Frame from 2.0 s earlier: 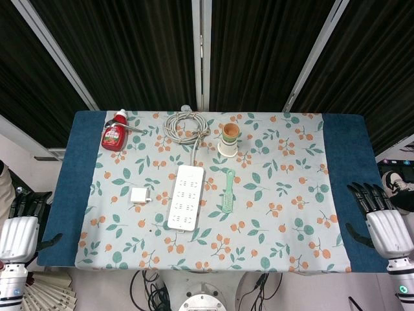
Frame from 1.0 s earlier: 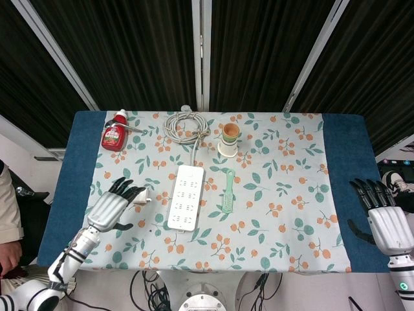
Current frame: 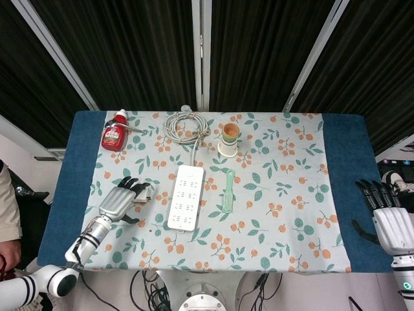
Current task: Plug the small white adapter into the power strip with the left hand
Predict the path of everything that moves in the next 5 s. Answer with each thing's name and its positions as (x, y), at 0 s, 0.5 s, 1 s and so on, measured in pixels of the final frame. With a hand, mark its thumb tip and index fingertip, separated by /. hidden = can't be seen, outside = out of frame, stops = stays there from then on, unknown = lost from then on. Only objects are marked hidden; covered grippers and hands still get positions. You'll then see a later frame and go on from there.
small white adapter: (140, 195) (137, 195) (135, 195) (135, 195) (135, 195) (133, 194) (128, 194) (134, 197) (136, 196) (139, 198) (139, 198)
left robot hand: (139, 220)/(150, 184) (138, 217)/(147, 181) (138, 211)/(144, 177) (135, 208)/(136, 187) (135, 205)/(136, 189) (135, 200)/(133, 189) (127, 200)/(129, 188) (131, 203)/(136, 190) (132, 203)/(139, 190) (133, 209)/(143, 188) (137, 204)/(142, 185)
right robot hand: (353, 221)/(356, 182) (354, 221)/(357, 183) (354, 221)/(359, 183) (356, 221)/(360, 183) (355, 222)/(360, 183) (356, 222)/(361, 183) (356, 223)/(362, 185) (358, 224)/(364, 185) stops

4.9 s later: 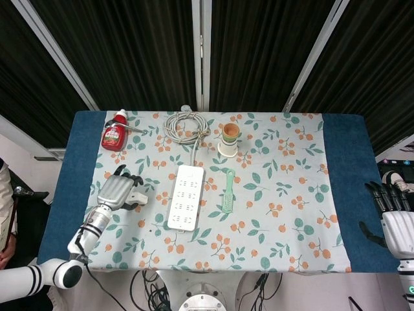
small white adapter: (139, 198) (139, 198) (139, 198) (137, 194) (156, 193) (170, 188) (179, 190) (179, 189) (178, 190) stops
left robot hand: (137, 204)/(142, 184) (137, 206)/(138, 188) (137, 205)/(138, 191) (136, 200)/(135, 189) (157, 199)/(158, 188) (170, 194)/(174, 182) (179, 196)/(184, 185) (179, 196)/(183, 184) (179, 196)/(183, 185) (177, 197)/(181, 185) (175, 196)/(180, 184)
right robot hand: (360, 222)/(365, 184) (360, 222)/(364, 184) (359, 222)/(363, 184) (358, 223)/(362, 185) (368, 220)/(375, 180) (360, 229)/(364, 190) stops

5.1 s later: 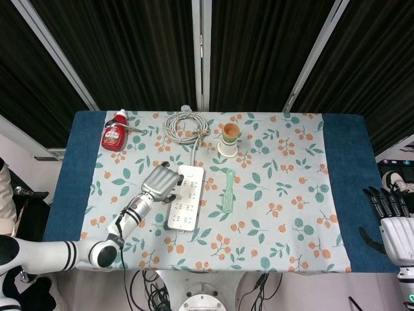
left robot hand: (175, 196)/(179, 184) (176, 196)/(182, 184) (178, 197)/(185, 184) (177, 201)/(190, 179) (185, 202)/(194, 179) (195, 190)/(193, 183) (199, 181)/(192, 184) (200, 182)/(194, 185) (202, 184)/(195, 186) (203, 185)/(196, 187) (188, 170)/(183, 176)

